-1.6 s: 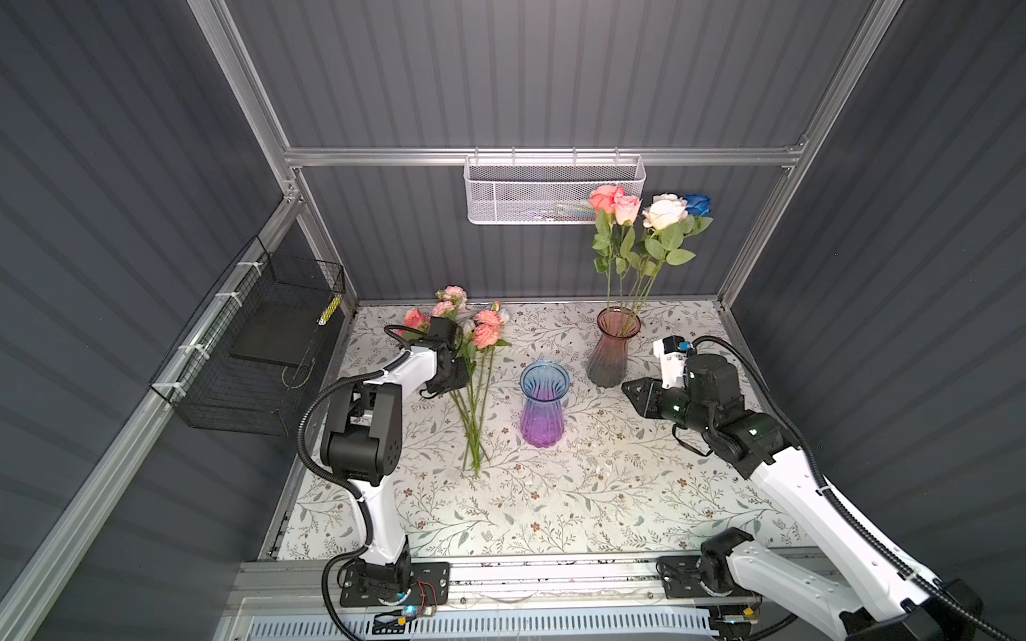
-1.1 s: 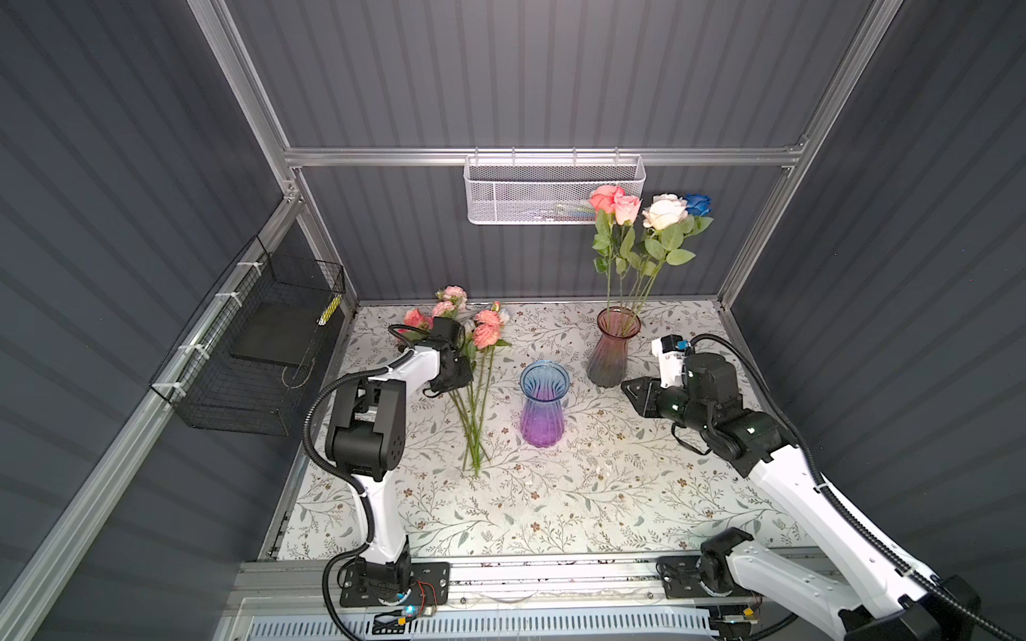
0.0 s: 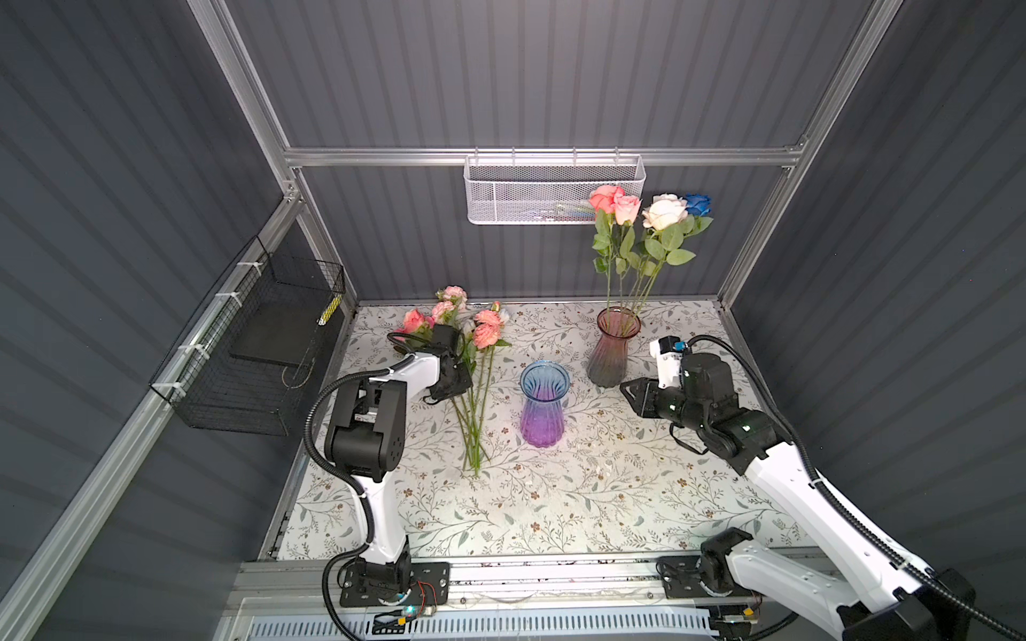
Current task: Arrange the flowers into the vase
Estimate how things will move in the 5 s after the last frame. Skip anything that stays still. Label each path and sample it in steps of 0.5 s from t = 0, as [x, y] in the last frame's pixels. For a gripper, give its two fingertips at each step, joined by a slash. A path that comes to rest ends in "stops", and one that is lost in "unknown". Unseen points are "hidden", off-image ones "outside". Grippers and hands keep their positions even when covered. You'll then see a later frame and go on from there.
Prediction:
coral rose with leafy stem: [443, 375] [441, 316] [440, 257] [471, 199] [548, 237] [555, 285] [545, 315] [542, 320] stops
robot's left gripper: [458, 390]/[461, 388] [459, 349]/[461, 348] [461, 330]/[463, 330] [502, 278]/[503, 278] [565, 297]/[566, 298] [558, 345]/[561, 347] [534, 342]/[557, 351] [446, 365]/[476, 362] [457, 374]/[472, 370] [467, 382]/[472, 380] [469, 367]/[470, 366]
robot's right gripper: [621, 387]/[629, 387] [624, 384]/[633, 385] [633, 381]/[642, 382] [635, 373]/[645, 375] [641, 377]/[651, 378] [638, 382]/[648, 384] [636, 384]/[646, 386] [631, 386]/[641, 388] [623, 387]/[634, 389] stops

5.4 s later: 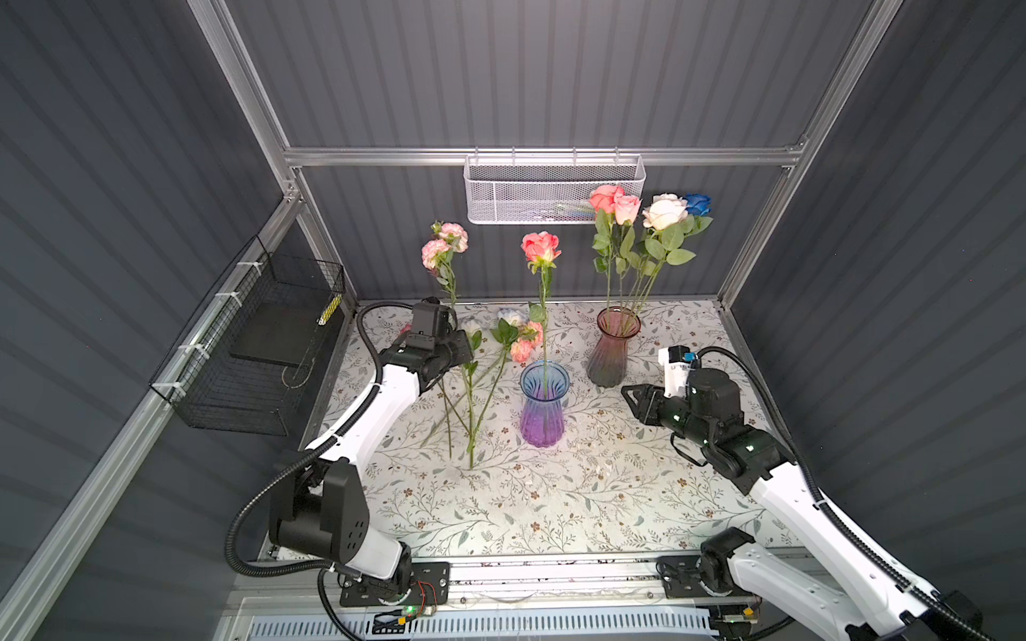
pale pink peony spray: [449, 311] [438, 298] [436, 317] [433, 204] [519, 131] [583, 186] [583, 261] [569, 282] [584, 282] stops
robot's left gripper: [460, 347]/[462, 346] [451, 345]/[452, 344] [447, 351]/[448, 351] [460, 313]/[462, 313] [528, 266]/[530, 266] [569, 296]/[570, 297] [557, 345]/[558, 346] [548, 349]/[556, 354] [536, 352]/[547, 359] [443, 362]/[468, 358] [413, 381]/[432, 373]

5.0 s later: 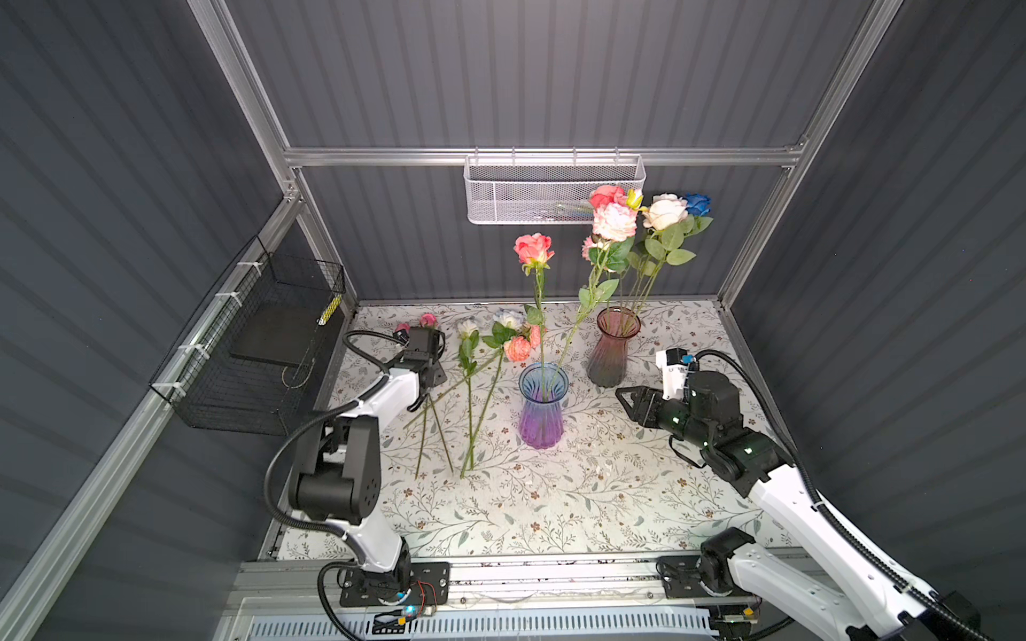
pink rose with dark leaves: [434, 377] [434, 377] [435, 374] [430, 367] [436, 304] [430, 231] [505, 232] [530, 296] [521, 320] [505, 332] [503, 333]
robot's left gripper: [413, 381]/[432, 373] [426, 383]/[437, 380] [433, 382]/[434, 382] [432, 367]/[434, 366] [447, 332]/[448, 332] [456, 277]/[458, 277] [520, 272]/[521, 273] [540, 334]/[541, 334] [516, 339]/[541, 347] [473, 349]/[516, 362] [433, 372]/[479, 373]
robot's right gripper: [617, 392]/[631, 394] [614, 392]/[627, 394] [611, 390]/[624, 393] [610, 391]/[622, 394] [609, 395]/[619, 392] [599, 397]/[610, 393] [603, 392]/[616, 390] [602, 392]/[615, 391] [596, 396]/[609, 396] [597, 396]/[611, 394] [594, 386]/[609, 384]

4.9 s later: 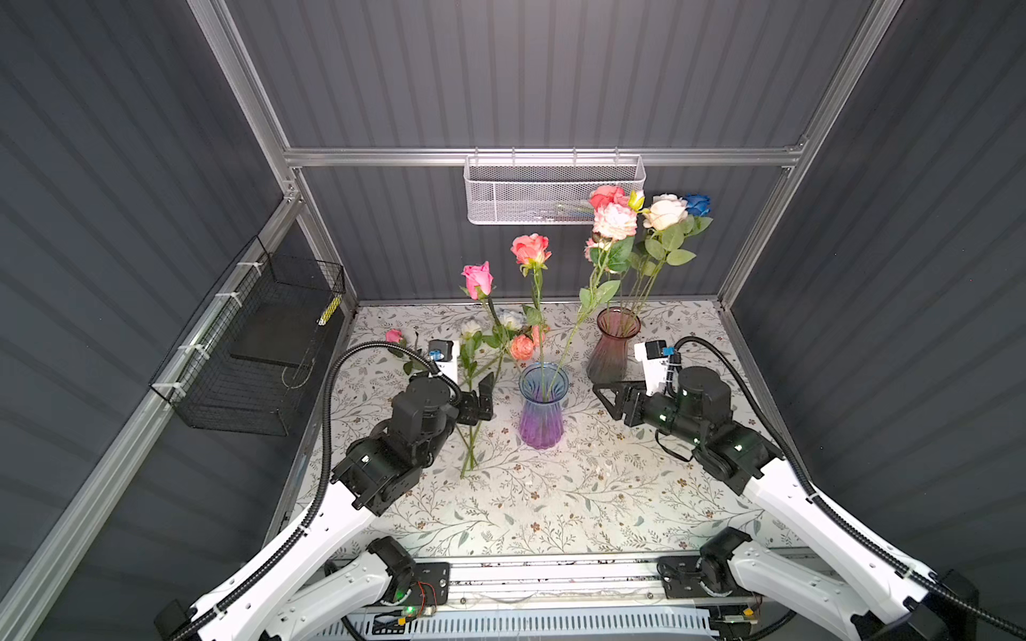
pink rose with light green leaves: [426, 383] [426, 383] [426, 383] [426, 383] [426, 383] [426, 383] [426, 383] [424, 378] [418, 325] [401, 297] [417, 283]
robot's left gripper: [444, 369]/[491, 375] [407, 390]/[433, 378] [406, 408]/[425, 392] [408, 392]/[423, 380] [415, 391]/[427, 381] [420, 381]/[435, 370] [429, 386]/[434, 383] [430, 382]/[431, 381] [427, 342]/[428, 341] [419, 338]/[421, 338] [450, 324]/[451, 325]
robot's right gripper: [594, 388]/[609, 385] [601, 375]/[619, 373] [603, 378]/[621, 377] [605, 385]/[623, 384] [604, 389]/[622, 388] [602, 388]/[619, 388] [602, 388]/[620, 388] [602, 389]/[619, 389] [598, 388]/[613, 386] [558, 388]/[573, 376] [494, 387]/[512, 369]

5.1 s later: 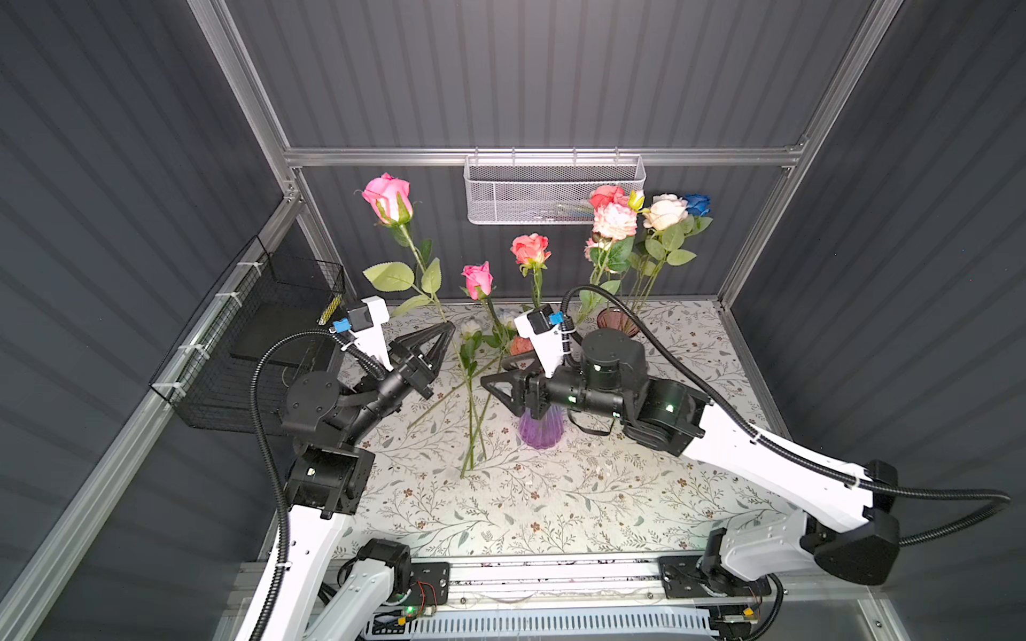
pink rose with light green leaves: [422, 280] [430, 284] [439, 288] [495, 247] [572, 205] [551, 295] [558, 319] stops
robot's left gripper: [451, 324]/[452, 324] [455, 330]/[456, 331] [434, 328]/[465, 341] [362, 344]/[408, 349] [385, 363]/[425, 355] [395, 365]/[434, 355] [407, 382]/[445, 369] [436, 400]/[461, 391] [446, 371]/[469, 369] [453, 382]/[471, 385] [456, 401]/[461, 401]
robot's right gripper: [482, 382]/[500, 365] [457, 381]/[462, 377] [459, 380]/[460, 379] [506, 329]/[507, 328] [563, 297]/[564, 297] [545, 349]/[552, 346] [549, 371]/[562, 365] [617, 375]/[632, 373] [643, 395]/[658, 396] stops

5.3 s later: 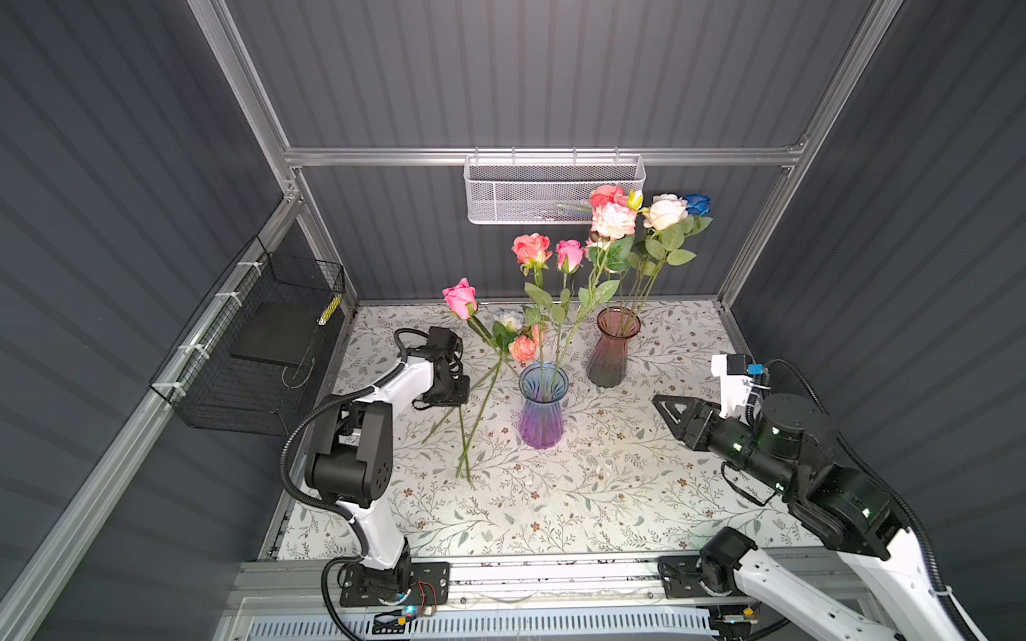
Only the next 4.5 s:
peach peony spray: [492, 372] [492, 370] [490, 367] [478, 359] [460, 342] [436, 299] [409, 216] [421, 165] [517, 187] [557, 236]
robot's left gripper: [455, 401]/[462, 401] [471, 382]/[486, 385] [476, 381]/[480, 382] [481, 373]/[483, 373] [463, 370]/[465, 371] [439, 342]/[442, 342] [421, 300]/[424, 300] [444, 273]/[446, 274] [526, 271]/[528, 271] [552, 282]/[554, 283]
robot's right gripper: [653, 398]/[664, 400] [644, 398]/[655, 401] [635, 396]/[647, 399] [638, 392]/[650, 395] [644, 393]/[654, 396] [629, 385]/[638, 387] [616, 371]/[625, 372] [612, 368]/[621, 370] stops

